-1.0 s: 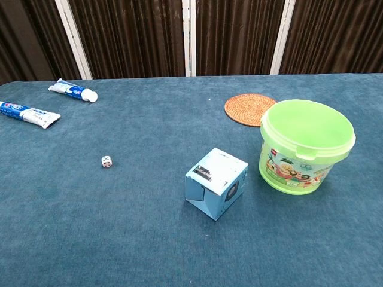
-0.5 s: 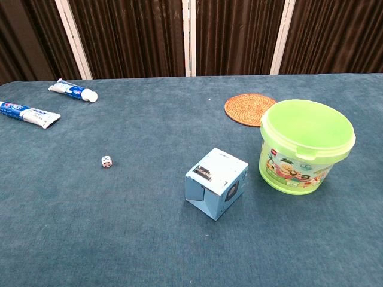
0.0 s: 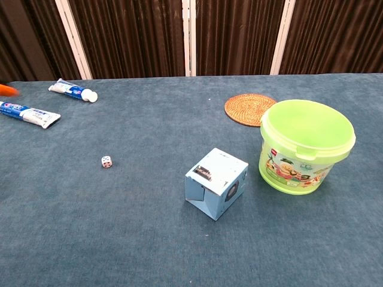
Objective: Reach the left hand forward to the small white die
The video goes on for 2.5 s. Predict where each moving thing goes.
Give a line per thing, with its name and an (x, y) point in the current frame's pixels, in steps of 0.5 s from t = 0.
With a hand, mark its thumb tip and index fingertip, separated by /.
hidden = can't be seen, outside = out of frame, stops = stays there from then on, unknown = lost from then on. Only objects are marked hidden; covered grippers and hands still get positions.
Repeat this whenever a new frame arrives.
small white die: (107, 161) (107, 161) (107, 161) (107, 161) (107, 161) (106, 147)
left robot hand: (0, 129)/(17, 93) (53, 153)/(82, 129) (95, 167)/(117, 149) (104, 169)/(121, 156) (105, 168)/(116, 159) (104, 153)/(112, 146)

